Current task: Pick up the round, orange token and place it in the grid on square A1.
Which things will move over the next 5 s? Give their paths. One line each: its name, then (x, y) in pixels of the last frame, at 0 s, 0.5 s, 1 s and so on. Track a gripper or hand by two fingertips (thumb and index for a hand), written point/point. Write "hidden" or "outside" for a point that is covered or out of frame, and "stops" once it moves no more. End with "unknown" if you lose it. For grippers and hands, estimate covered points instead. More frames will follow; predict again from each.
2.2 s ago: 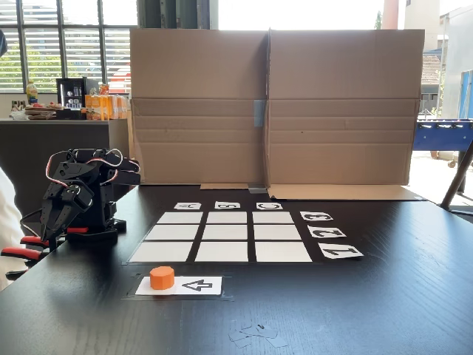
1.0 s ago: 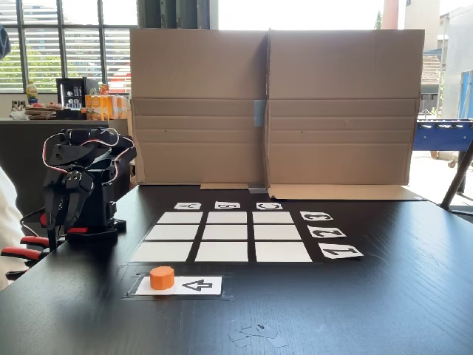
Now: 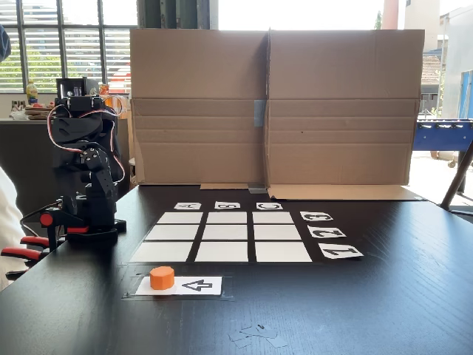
black robot gripper: (78, 215)/(109, 214) (95, 219)/(139, 208) (106, 231)/(154, 217) (119, 249)/(169, 235) (132, 267)/(183, 253) (139, 281)/(190, 266) (145, 284)/(193, 270) (145, 286)/(186, 276) (145, 287)/(179, 281) (146, 288)/(175, 283) (145, 287)/(174, 282)

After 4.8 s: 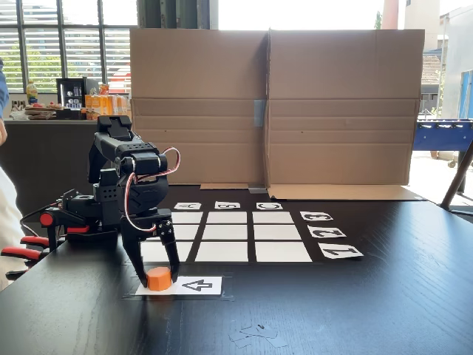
orange token: (159, 279) (157, 264) (153, 234) (147, 212) (148, 211) (151, 224) (153, 238) (155, 244) stops
black robot gripper: (146, 288)/(174, 283) (144, 272)/(172, 268) (140, 242)/(168, 237) (136, 220)/(162, 214) (137, 219)/(161, 213) (140, 231)/(163, 226) (143, 245)/(166, 240) (145, 252)/(168, 246) (146, 252)/(169, 246) (147, 252)/(173, 246) (147, 253)/(180, 243)
bystander's hand: (0, 139)/(1, 144) (2, 168)/(7, 177) (4, 170)/(8, 177) (4, 170)/(9, 177) (4, 170)/(9, 177) (4, 170)/(9, 177) (16, 165)/(21, 173) (47, 165)/(52, 174) (74, 168)/(78, 176) (81, 169)/(84, 176) (49, 163)/(53, 170)

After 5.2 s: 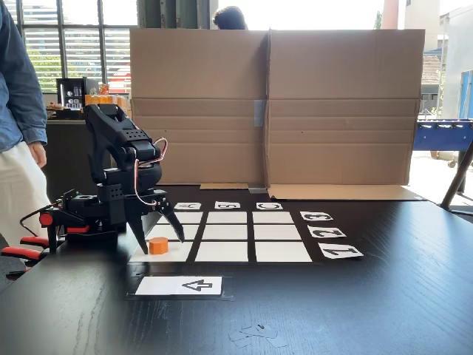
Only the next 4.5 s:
black robot gripper: (146, 254)/(183, 242) (142, 235)/(182, 222) (105, 197)/(140, 191) (51, 162)/(81, 159) (46, 159)/(73, 153) (49, 183)/(64, 181) (50, 208)/(58, 209) (52, 233)/(55, 234) (45, 240)/(49, 242) (45, 240)/(49, 242)
bystander's hand: (36, 160)/(40, 167) (29, 164)/(33, 173) (32, 163)/(36, 171) (55, 157)/(59, 165) outside outside outside outside outside outside

